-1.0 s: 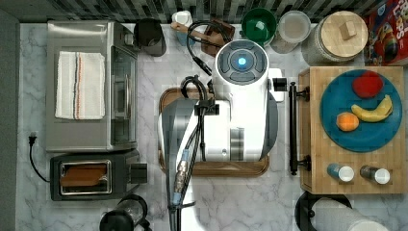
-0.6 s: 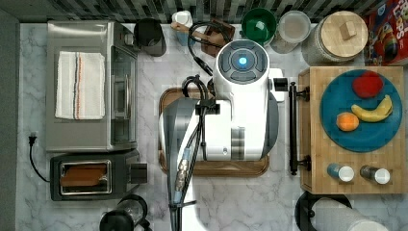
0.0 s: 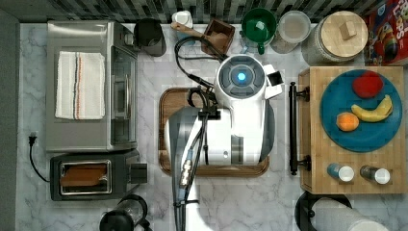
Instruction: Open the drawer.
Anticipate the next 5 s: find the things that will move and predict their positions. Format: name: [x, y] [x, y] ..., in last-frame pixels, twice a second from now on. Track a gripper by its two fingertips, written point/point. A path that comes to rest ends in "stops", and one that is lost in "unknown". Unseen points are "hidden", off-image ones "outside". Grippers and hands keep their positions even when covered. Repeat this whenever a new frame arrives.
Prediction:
wooden drawer with black handle: [348, 130] [348, 130] [348, 130] [348, 130] [348, 130] [348, 130] [348, 130] [348, 130] [343, 130] [330, 130] [307, 130]
gripper: [250, 110]/[221, 98] [277, 126]/[247, 123] [307, 131]/[277, 128] [317, 120]/[286, 116] [309, 116]/[280, 114] [305, 115]/[277, 114] [298, 127]/[272, 125] [297, 134]/[272, 133] [295, 127]/[269, 125] [280, 123]/[255, 119] [255, 122]/[231, 116]

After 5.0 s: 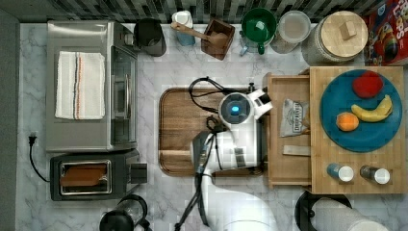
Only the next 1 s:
wooden drawer with black handle: [307, 130] [297, 130] [287, 130]
gripper: [255, 122]/[231, 116] [236, 124]/[211, 119] [235, 125]/[211, 119]

